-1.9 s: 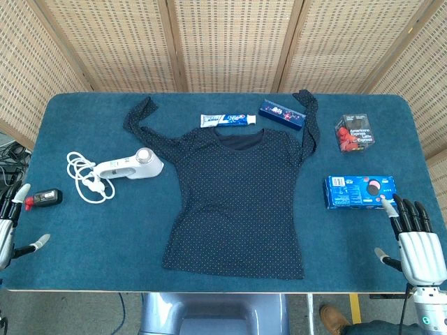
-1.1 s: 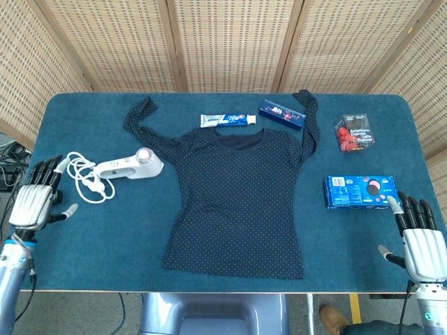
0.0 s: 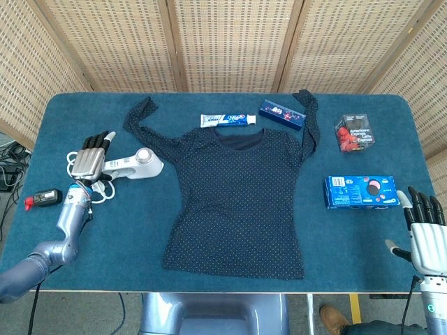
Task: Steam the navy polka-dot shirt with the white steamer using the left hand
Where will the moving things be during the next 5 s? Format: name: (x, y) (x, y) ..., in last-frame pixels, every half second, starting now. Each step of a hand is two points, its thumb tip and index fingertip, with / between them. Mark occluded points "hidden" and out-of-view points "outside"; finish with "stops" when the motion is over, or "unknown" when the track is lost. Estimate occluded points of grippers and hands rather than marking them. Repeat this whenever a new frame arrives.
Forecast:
white handheld steamer with cord: (129, 167) (131, 163) (131, 162) (130, 161) (128, 159) (123, 157) (120, 155) (139, 153) (182, 155) (203, 171) (212, 185)
left robot hand: (112, 177)/(115, 132) (119, 172)/(121, 128) (124, 168)/(124, 126) (126, 165)/(126, 125) (125, 164)/(124, 125) (119, 163)/(119, 137) (115, 162)/(117, 143) (130, 160)/(137, 141) (171, 159)/(178, 143) (193, 174)/(200, 158) (200, 187)/(210, 173)

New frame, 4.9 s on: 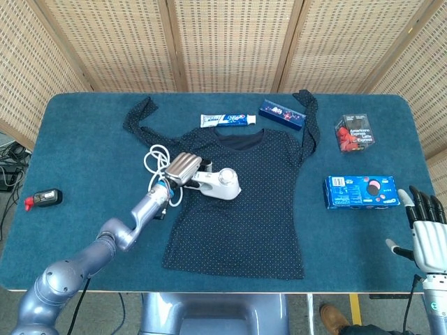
white handheld steamer with cord: (211, 183) (215, 193) (217, 204) (221, 227) (219, 241) (213, 233) (202, 211) (199, 200) (213, 218) (223, 231) (224, 225)
left robot hand: (200, 185)/(209, 171) (203, 195)/(213, 181) (205, 204)/(216, 193) (208, 225)/(221, 215) (206, 238)/(221, 229) (200, 230)/(214, 221) (189, 210)/(202, 200) (187, 201)/(198, 189) (200, 217)/(214, 207) (209, 228)/(224, 219) (211, 222)/(225, 213)

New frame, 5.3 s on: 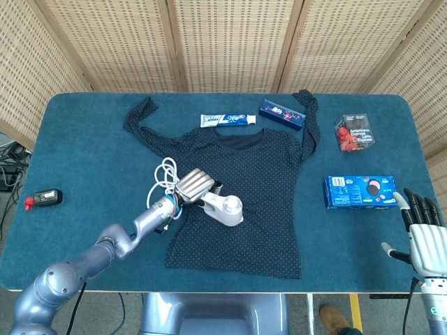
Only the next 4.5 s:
white handheld steamer with cord: (217, 206) (205, 190) (212, 210) (211, 233) (203, 234) (191, 213) (152, 179) (111, 149) (121, 162) (124, 167)
left robot hand: (205, 203)/(217, 193) (193, 191)/(204, 179) (198, 209)/(212, 200) (197, 229)/(212, 221) (190, 230)/(205, 221) (177, 213)/(191, 202) (140, 183)/(150, 168) (102, 156)/(107, 138) (115, 166)/(120, 144) (117, 172)/(126, 127)
right robot hand: (381, 243)/(394, 193) (381, 244)/(392, 193) (380, 244)/(391, 193) (379, 244)/(390, 193) (378, 245)/(389, 194) (377, 246)/(387, 195) (373, 248)/(382, 197) (369, 249)/(376, 198) stops

